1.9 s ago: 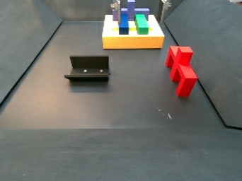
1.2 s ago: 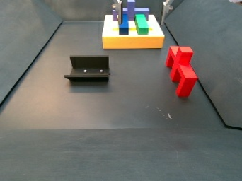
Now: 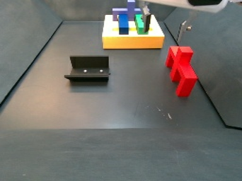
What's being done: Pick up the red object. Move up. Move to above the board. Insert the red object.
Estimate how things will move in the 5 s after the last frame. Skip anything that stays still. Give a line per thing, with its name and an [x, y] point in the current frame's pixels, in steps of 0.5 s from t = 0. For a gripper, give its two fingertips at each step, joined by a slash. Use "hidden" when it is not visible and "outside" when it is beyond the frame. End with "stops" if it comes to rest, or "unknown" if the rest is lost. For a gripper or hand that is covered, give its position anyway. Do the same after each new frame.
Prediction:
gripper: [146, 30]/[177, 39] [156, 34]/[182, 46] [165, 38]/[185, 52] [173, 41]/[187, 56] [179, 43]/[187, 59] [179, 47]/[187, 63] [180, 49]/[190, 65] [180, 49]/[190, 65] [179, 49]/[189, 65] [179, 48]/[188, 64] [181, 51]/[186, 61]

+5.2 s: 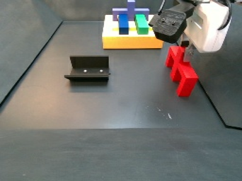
red three-legged block: [182, 70] [182, 69] [182, 69] [186, 66] [196, 41] [214, 1] hidden hidden hidden hidden hidden
gripper: [181, 53]/[185, 60] [180, 52]/[184, 60] [182, 52]/[186, 59] [184, 50]/[188, 57] [195, 18]/[201, 24] outside outside outside outside outside outside

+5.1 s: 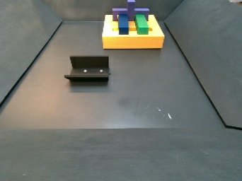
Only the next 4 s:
red three-legged block: hidden [133, 3] [134, 7] [134, 9] [134, 12] [134, 15] [134, 18] [133, 20] [133, 23]
gripper: outside outside outside outside [128, 2]/[139, 2] [129, 5]/[139, 5] [128, 7]/[138, 7] [128, 7]/[138, 8] [127, 14]/[137, 14]

